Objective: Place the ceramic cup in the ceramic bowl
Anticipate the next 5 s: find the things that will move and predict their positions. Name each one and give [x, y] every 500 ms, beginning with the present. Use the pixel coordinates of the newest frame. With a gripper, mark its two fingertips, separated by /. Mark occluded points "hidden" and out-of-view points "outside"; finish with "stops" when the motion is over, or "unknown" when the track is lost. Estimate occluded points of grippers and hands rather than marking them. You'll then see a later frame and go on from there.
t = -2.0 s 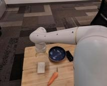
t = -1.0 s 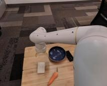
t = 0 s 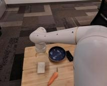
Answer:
robot's right gripper: [38, 56]/[48, 55] [38, 56]/[48, 55] [38, 56]/[48, 55] [38, 56]/[48, 55] [38, 56]/[48, 55] [38, 56]/[48, 55] [39, 56]/[49, 55] [47, 55]/[57, 54] [49, 54]/[60, 54] [52, 54]/[62, 54] [64, 53]/[75, 52]

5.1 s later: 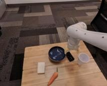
translucent white cup: [83, 59] [83, 59] [83, 59] [83, 59] [83, 59] [84, 59] [82, 54] [74, 49] [65, 47] [60, 48] [58, 49]
robot's right gripper: [66, 53]/[77, 52] [66, 53]/[77, 52] [71, 54]/[81, 53] [73, 55]/[83, 55] [76, 57]/[81, 56] [82, 56]/[83, 56] [78, 51]/[79, 51] [69, 48]/[70, 47] [61, 46]/[61, 46] [56, 48]/[56, 47] [54, 49]/[55, 49]

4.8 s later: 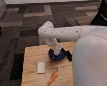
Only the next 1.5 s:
robot's right gripper: [54, 49]/[55, 48] [54, 50]/[55, 49] [54, 51]/[55, 50] [52, 55]/[58, 47]

